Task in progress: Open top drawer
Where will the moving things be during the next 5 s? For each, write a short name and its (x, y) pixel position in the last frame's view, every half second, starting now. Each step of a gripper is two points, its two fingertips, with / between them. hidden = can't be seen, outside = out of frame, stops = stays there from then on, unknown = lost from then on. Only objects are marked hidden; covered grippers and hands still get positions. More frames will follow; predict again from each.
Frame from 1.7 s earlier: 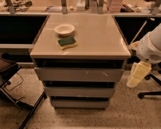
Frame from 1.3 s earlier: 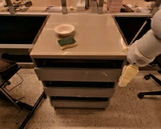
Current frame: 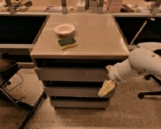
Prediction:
robot gripper with yellow fingers: (100, 95)/(106, 67) (94, 94)/(102, 67) (93, 92)/(99, 68) (93, 88)/(99, 63) (91, 88)/(99, 63) (90, 90)/(99, 66) (90, 86)/(99, 64) (89, 81)/(98, 63) (91, 76)/(96, 68) (91, 76)/(96, 68) (91, 78)/(96, 69)

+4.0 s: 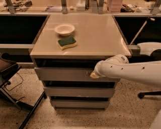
gray drawer: (79, 71) (79, 71) (79, 72) (79, 73) (78, 75) (78, 77) (78, 78) (78, 78) (78, 79) stops
robot gripper with yellow fingers: (91, 76)/(96, 68) (91, 76)/(96, 68) (91, 78)/(96, 69) (92, 80)/(96, 71) (92, 83)/(95, 73) (92, 85)/(95, 75) (92, 86)/(96, 76) (93, 86)/(96, 77) (93, 87)/(97, 78) (94, 88)/(97, 79) (94, 89)/(97, 80)

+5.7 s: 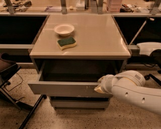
gray drawer: (78, 81) (78, 82) (78, 83) (78, 84) (78, 85) (78, 86) (78, 86) (78, 87) (77, 88) (77, 90) (78, 90)
robot gripper with yellow fingers: (95, 89)/(98, 81) (95, 91)/(98, 82) (96, 92)/(99, 83) (96, 93)/(100, 85) (97, 94)/(101, 86) (97, 95)/(101, 87) (98, 96)/(101, 87) (98, 98)/(102, 89) (98, 99)/(102, 90) (98, 101)/(102, 92) (99, 101)/(103, 92)

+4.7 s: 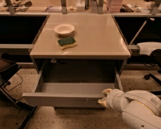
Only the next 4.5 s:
gray drawer: (77, 90) (78, 90) (78, 91) (77, 93) (77, 93) (77, 94) stops
robot gripper with yellow fingers: (98, 101)/(102, 92) (99, 102)/(103, 93) (99, 103)/(103, 94) (99, 104)/(103, 95) (99, 105)/(103, 96) (99, 106)/(104, 97) (99, 107)/(104, 98) stops

